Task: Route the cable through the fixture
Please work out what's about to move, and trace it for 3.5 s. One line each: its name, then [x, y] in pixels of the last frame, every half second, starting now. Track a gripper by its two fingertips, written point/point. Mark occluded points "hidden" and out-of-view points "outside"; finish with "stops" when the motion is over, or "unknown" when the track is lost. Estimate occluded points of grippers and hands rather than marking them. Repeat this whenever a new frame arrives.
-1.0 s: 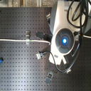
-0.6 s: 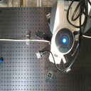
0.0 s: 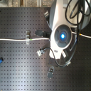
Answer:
white cable with coloured marks: [46, 39] [46, 37] [46, 37] [46, 38] [46, 38] [46, 38] [46, 40] [46, 41]
robot's right gripper: [55, 40]/[55, 39] [49, 38]/[49, 37] [47, 38]/[47, 37] [47, 38]/[47, 37] [46, 39]/[46, 38] [45, 39]/[45, 38] [45, 40]/[45, 39] [45, 42]/[45, 41]

